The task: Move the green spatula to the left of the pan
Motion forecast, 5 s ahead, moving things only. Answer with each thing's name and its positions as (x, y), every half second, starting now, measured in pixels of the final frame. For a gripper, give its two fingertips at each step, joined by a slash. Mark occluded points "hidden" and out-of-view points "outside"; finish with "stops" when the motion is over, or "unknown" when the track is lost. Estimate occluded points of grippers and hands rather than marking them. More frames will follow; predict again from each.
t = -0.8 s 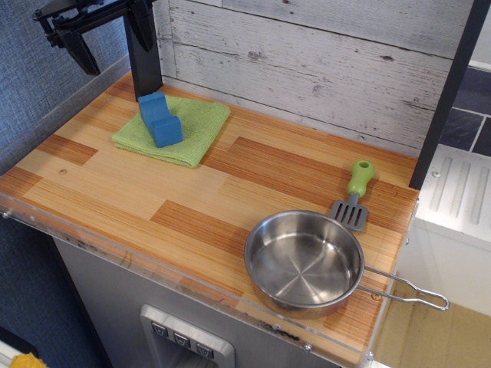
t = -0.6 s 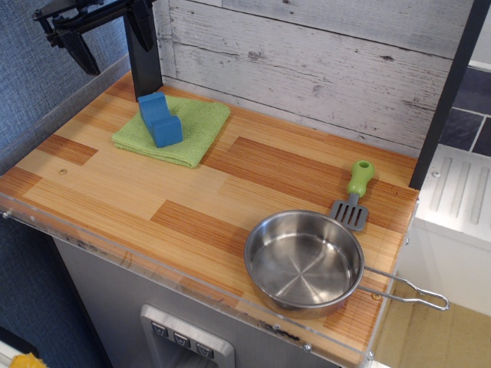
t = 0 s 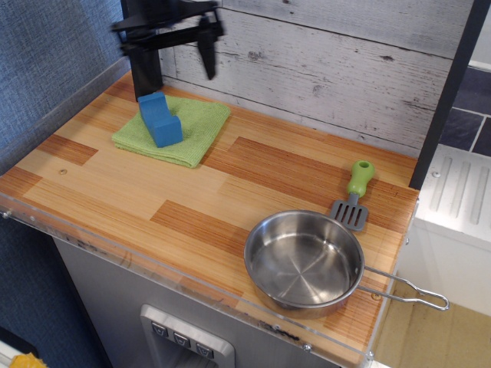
green-handled spatula: (354, 198) (354, 198) (354, 198) (354, 198) (352, 198) (345, 194) (327, 136) (277, 104) (224, 137) (195, 177) (187, 191)
black robot gripper: (152, 89)/(211, 78) (245, 90)/(297, 93) (321, 128)/(372, 140) (329, 161)/(374, 177) (346, 176)/(371, 186) (340, 170)/(366, 180) (316, 111)/(346, 120) (255, 81)/(288, 84) (191, 122)/(225, 116) (157, 164)/(191, 154) (148, 176)/(190, 163)

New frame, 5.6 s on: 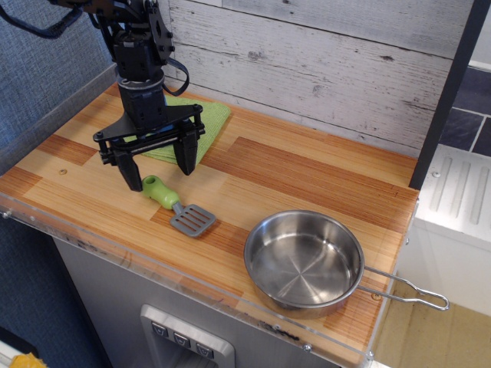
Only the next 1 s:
black robot gripper: (137, 190)/(188, 173) (147, 159)/(202, 146) (156, 128)/(215, 118)

